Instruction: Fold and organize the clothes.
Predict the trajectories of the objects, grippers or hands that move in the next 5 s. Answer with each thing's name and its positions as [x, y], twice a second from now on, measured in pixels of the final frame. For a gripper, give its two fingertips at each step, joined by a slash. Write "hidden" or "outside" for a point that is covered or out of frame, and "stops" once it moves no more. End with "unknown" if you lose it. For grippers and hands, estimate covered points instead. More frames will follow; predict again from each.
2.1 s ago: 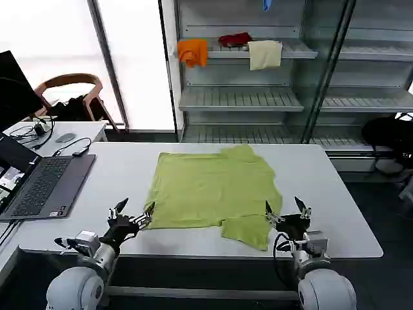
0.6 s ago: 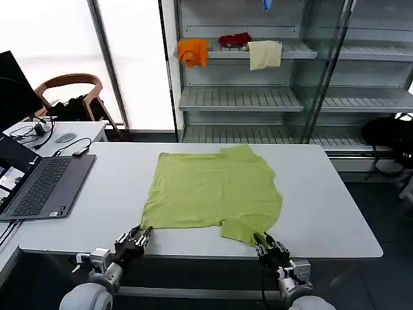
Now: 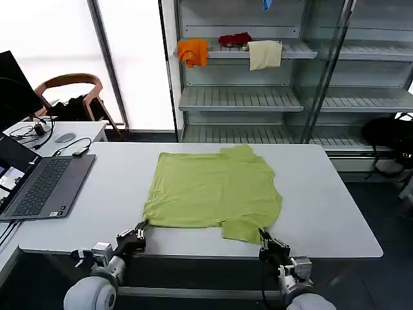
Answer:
green T-shirt: [216, 191] [217, 186] [216, 180] [215, 177] [215, 176] [215, 176] [215, 176] [215, 176] [215, 176] [211, 181] [205, 192]
robot's left gripper: [146, 218]/[146, 218] [147, 205]/[147, 205] [150, 190]/[150, 190] [149, 185]/[150, 185] [142, 183]/[162, 183] [143, 184]/[163, 184] [142, 193]/[162, 194] [152, 197]/[153, 197] [154, 198]/[154, 198] [147, 199]/[147, 199] [133, 212]/[133, 212]
robot's right gripper: [261, 223]/[261, 223] [262, 204]/[262, 204] [259, 183]/[259, 183] [256, 173]/[256, 173] [245, 170]/[265, 167] [256, 171]/[276, 169] [265, 188]/[285, 187] [271, 193]/[271, 193] [271, 192]/[271, 192] [267, 197]/[267, 197] [263, 217]/[263, 217]

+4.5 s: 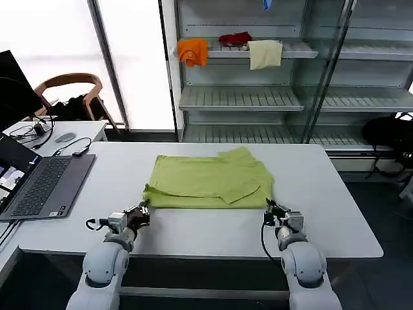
green T-shirt: [211, 181] [205, 192] [200, 203] [197, 207] [197, 207] stops
robot's left gripper: [147, 199]/[147, 199] [133, 212]/[133, 212] [110, 229]/[134, 228] [106, 205]/[131, 205] [125, 172]/[146, 174] [130, 173]/[149, 175] [131, 176]/[149, 178] [141, 179]/[144, 179] [146, 180]/[146, 180] [141, 174]/[141, 174] [141, 181]/[141, 181]
robot's right gripper: [267, 197]/[267, 197] [263, 217]/[263, 217] [248, 228]/[271, 225] [247, 199]/[271, 195] [237, 168]/[257, 164] [232, 166]/[250, 162] [228, 169]/[246, 166] [235, 172]/[236, 172] [234, 173]/[234, 173] [234, 166]/[234, 166] [238, 177]/[238, 177]

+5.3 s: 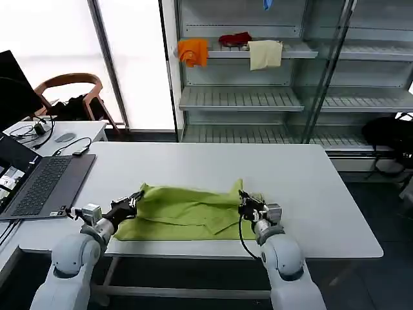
green T-shirt: [194, 214] [194, 217] [194, 220] [194, 220] [194, 220] [194, 220] [196, 220] [187, 219] [145, 212] [144, 212] [160, 213]
robot's left gripper: [142, 190]/[142, 190] [136, 197]/[136, 197] [125, 200]/[145, 206] [120, 199]/[141, 205] [119, 207]/[141, 208] [126, 211]/[135, 210] [133, 212]/[133, 212] [131, 209]/[131, 209] [91, 193]/[91, 193] [89, 175]/[89, 175] [157, 181]/[157, 181]
robot's right gripper: [240, 189]/[240, 189] [241, 200]/[241, 200] [233, 206]/[254, 202] [248, 199]/[270, 195] [258, 171]/[281, 170] [263, 167]/[287, 167] [259, 164]/[282, 165] [261, 164]/[285, 164] [266, 166]/[289, 168] [266, 169]/[289, 172] [266, 172]/[288, 175]

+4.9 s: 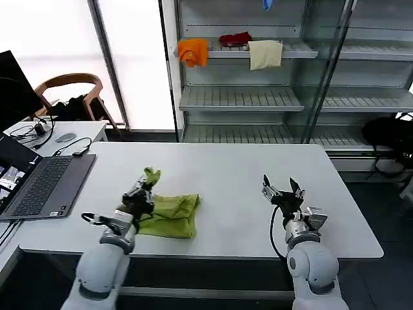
green T-shirt: [159, 212] [162, 214] [162, 214] [162, 215] [162, 215] [162, 215] [162, 215] [163, 214] [152, 212] [120, 203] [84, 188]
robot's left gripper: [146, 179]/[146, 179] [181, 193]/[181, 193] [182, 200]/[203, 207] [197, 204]/[218, 210] [153, 188]/[175, 191] [124, 196]/[145, 196] [120, 205]/[141, 204] [136, 210]/[136, 210] [136, 209]/[136, 209] [102, 194]/[102, 194] [61, 160]/[61, 160]
robot's right gripper: [266, 172]/[288, 175] [265, 173]/[288, 175] [265, 172]/[287, 175] [266, 174]/[287, 177] [268, 173]/[290, 175] [272, 176]/[294, 179] [272, 178]/[293, 180] [271, 178]/[293, 181] [273, 179]/[294, 182] [274, 179]/[295, 182] [271, 184]/[292, 187]

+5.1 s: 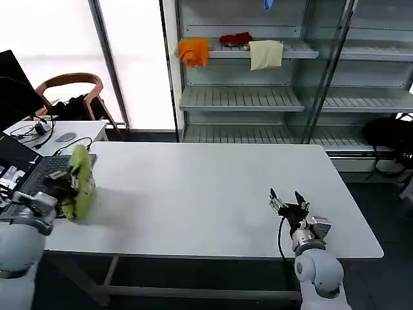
green T-shirt: [79, 185] [123, 197] [170, 201] [184, 204] [184, 204] [184, 204] [186, 203] [199, 201] [203, 201] stops
robot's left gripper: [69, 161]/[69, 161] [140, 187]/[140, 187] [181, 190]/[199, 200] [199, 181]/[219, 193] [164, 165]/[186, 173] [138, 171]/[160, 175] [132, 176]/[154, 178] [130, 179]/[152, 182] [130, 178]/[152, 181] [117, 180]/[139, 181] [114, 181]/[137, 182]
robot's right gripper: [272, 185]/[293, 188] [277, 189]/[299, 191] [271, 185]/[293, 187] [249, 188]/[270, 189] [208, 198]/[228, 198] [209, 204]/[209, 204] [212, 200]/[212, 200] [226, 192]/[226, 192] [228, 194]/[248, 196] [268, 188]/[290, 186] [298, 188]/[323, 184]

